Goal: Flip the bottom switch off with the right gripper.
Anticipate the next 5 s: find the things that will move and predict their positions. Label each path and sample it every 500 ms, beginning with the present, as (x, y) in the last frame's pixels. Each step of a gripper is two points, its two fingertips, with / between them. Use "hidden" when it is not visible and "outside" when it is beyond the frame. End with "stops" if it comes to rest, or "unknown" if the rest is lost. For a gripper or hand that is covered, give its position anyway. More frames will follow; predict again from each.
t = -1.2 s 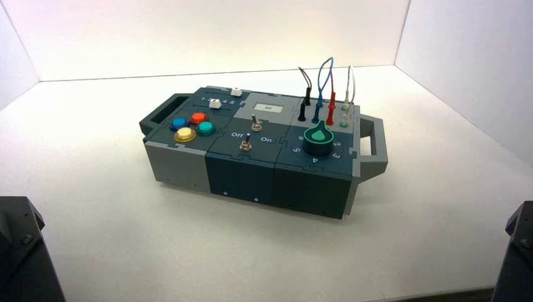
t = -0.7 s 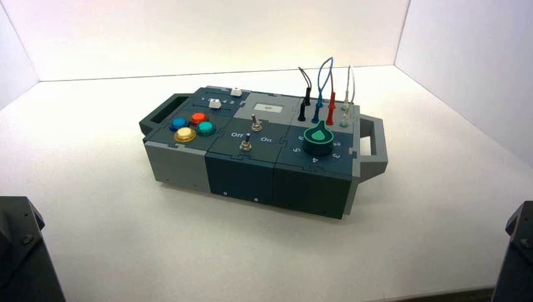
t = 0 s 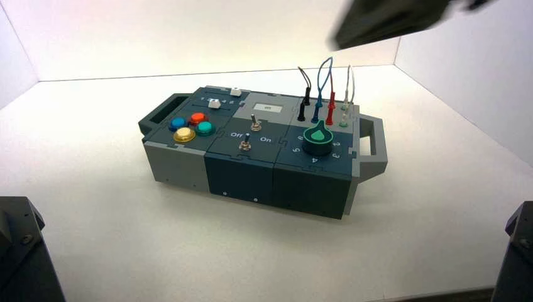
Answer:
left gripper: outside (119, 38)/(123, 34) (163, 87)/(167, 86) (179, 104)/(184, 103) (182, 104)/(187, 102) (185, 102)/(190, 101) (186, 102)/(191, 100) (187, 101)/(192, 100) stops
right gripper: (333, 43)/(338, 49) (242, 59)/(247, 64) (246, 86)/(250, 90) (251, 127)/(255, 130) (258, 139)/(262, 141) (257, 140)/(261, 142) (251, 142)/(255, 144) (248, 140)/(252, 142) (244, 138)/(249, 139) (247, 131)/(251, 132) (256, 113)/(260, 115)

